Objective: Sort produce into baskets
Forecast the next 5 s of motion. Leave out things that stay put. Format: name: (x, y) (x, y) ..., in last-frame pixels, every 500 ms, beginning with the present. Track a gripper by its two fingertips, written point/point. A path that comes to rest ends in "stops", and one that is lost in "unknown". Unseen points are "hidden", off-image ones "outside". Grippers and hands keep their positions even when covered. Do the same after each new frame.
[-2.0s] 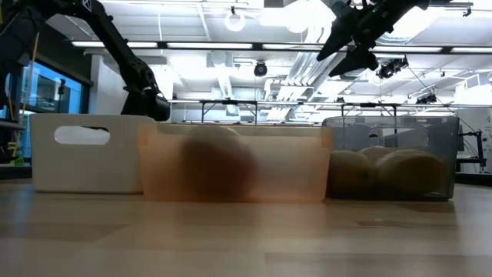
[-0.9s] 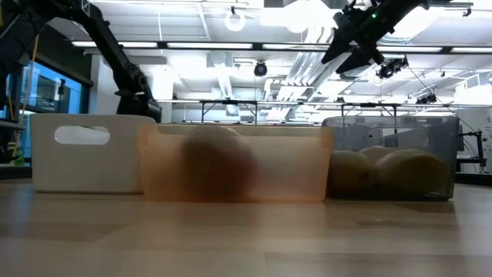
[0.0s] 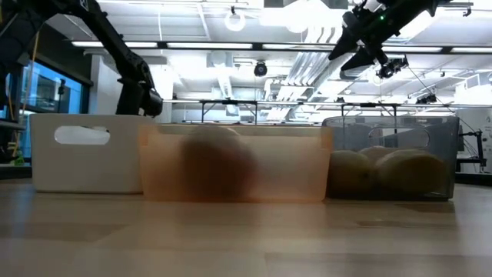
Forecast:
robot's left gripper: (117, 157)/(117, 157) (114, 138)/(114, 138) (105, 157)/(105, 157) (99, 156)/(99, 156) (106, 168)/(106, 168) (118, 143)/(118, 143) (124, 159)/(124, 159) (136, 169)/(136, 169) (146, 173)/(146, 173) (170, 124)/(170, 124) (156, 122)/(169, 120)
robot's right gripper: (330, 60)/(341, 70) (329, 59)/(339, 70) (327, 59)/(337, 70) (325, 61)/(336, 74) (324, 58)/(334, 73) (324, 58)/(333, 72) (322, 55)/(332, 69) (322, 55)/(332, 69) (322, 55)/(332, 69) (319, 47)/(327, 59) (319, 48)/(327, 64)

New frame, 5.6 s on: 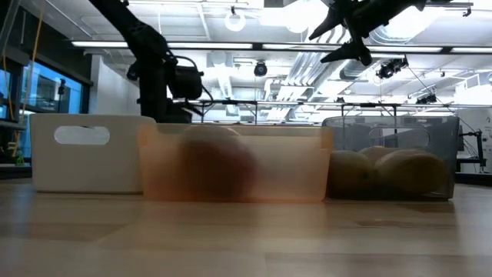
robot's left gripper: (155, 166)/(166, 166) (151, 163)/(160, 165) (142, 174)/(154, 177) (146, 171)/(147, 172) (180, 80)/(183, 76) (144, 98)/(154, 86) (165, 50)/(168, 44) (155, 54)/(155, 54) (138, 74)/(138, 74) (135, 73)/(135, 73) (134, 72)/(134, 72)
robot's right gripper: (310, 41)/(321, 62) (309, 43)/(322, 63) (314, 50)/(327, 69) (319, 56)/(332, 74) (326, 63)/(339, 80) (326, 62)/(338, 79) (330, 51)/(338, 73) (349, 65)/(349, 66) (364, 57)/(364, 57) (390, 60)/(390, 60) (393, 21)/(393, 21)

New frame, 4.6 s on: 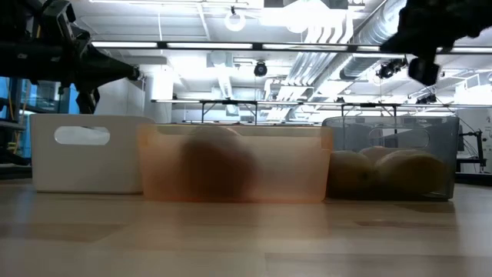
robot's right gripper: (381, 53)/(381, 53) (398, 21)/(398, 21) (413, 34)/(413, 34) (401, 65)/(401, 65) stops

